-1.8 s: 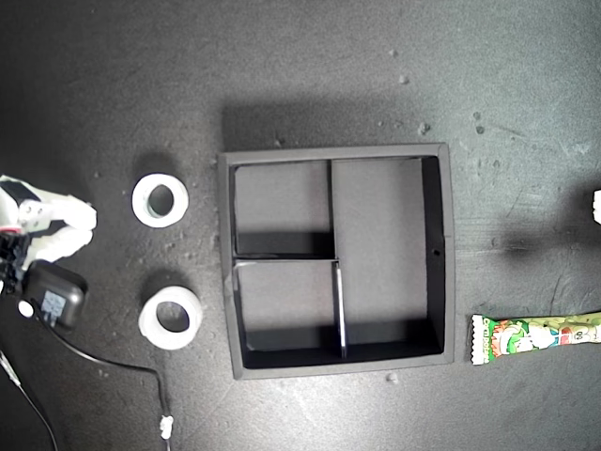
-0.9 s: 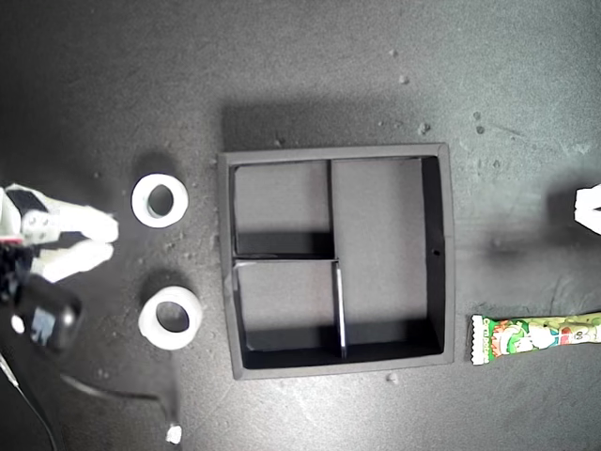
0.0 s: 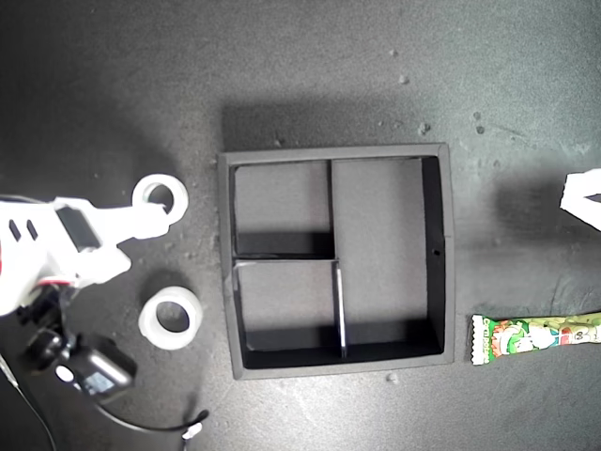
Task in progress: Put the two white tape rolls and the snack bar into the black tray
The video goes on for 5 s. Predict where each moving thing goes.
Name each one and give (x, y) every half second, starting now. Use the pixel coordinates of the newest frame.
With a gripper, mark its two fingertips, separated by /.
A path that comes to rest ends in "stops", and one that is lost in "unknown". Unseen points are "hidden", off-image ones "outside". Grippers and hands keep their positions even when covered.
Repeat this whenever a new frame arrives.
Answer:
small white tape roll: (160, 200) (160, 200) (149, 199) (139, 197) (132, 195) (215, 267) (290, 304) (290, 302) (285, 296) stops
green wrapped snack bar: (562, 332) (562, 332) (562, 332) (562, 332) (562, 332) (562, 332) (562, 332) (562, 332) (562, 332) (558, 328) (550, 317)
left gripper: (166, 222)/(129, 263) (169, 202)/(135, 248) (157, 200)/(132, 239) (144, 197)/(128, 231) (135, 195)/(127, 223) (217, 268)/(201, 295) (295, 308)/(279, 332) (296, 305)/(282, 332) (286, 291)/(274, 330) (259, 288)/(244, 332) (204, 300)/(181, 338)
right gripper: (567, 181)/(562, 203) (563, 212)/(560, 234) (563, 218)/(559, 240) (563, 224)/(559, 246) (564, 211)/(559, 234) (572, 186)/(564, 212) (569, 314)/(570, 327) (543, 347)/(554, 373) (543, 322)/(555, 363) (543, 300)/(554, 348) (533, 295)/(544, 336)

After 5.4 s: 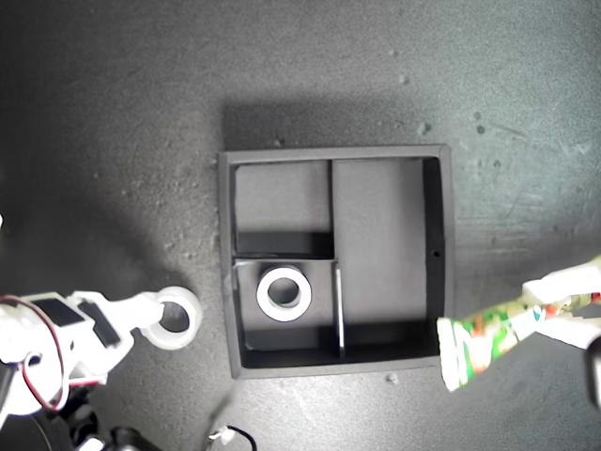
large white tape roll: (170, 318) (174, 320) (176, 322) (169, 313) (160, 300) (220, 269) (284, 243) hidden (287, 192) stops
green wrapped snack bar: (544, 309) (516, 312) (458, 287) (415, 267) (395, 248) (388, 242) stops
left gripper: (161, 309)/(131, 343) (174, 317)/(146, 350) (177, 326)/(149, 353) (172, 320)/(148, 345) (165, 303)/(150, 329) (225, 272)/(214, 301) (291, 233)/(280, 266) (297, 200)/(286, 231) (200, 193)/(194, 218) (165, 205)/(159, 227) (130, 216)/(124, 237)
right gripper: (525, 290)/(536, 326) (499, 307)/(526, 327) (433, 292)/(461, 308) (387, 275)/(413, 291) (367, 257)/(390, 273) (411, 284)/(427, 302) (468, 349)/(478, 368) (477, 428)/(486, 443) (522, 368)/(526, 390) (546, 314)/(548, 334) (569, 261)/(571, 279)

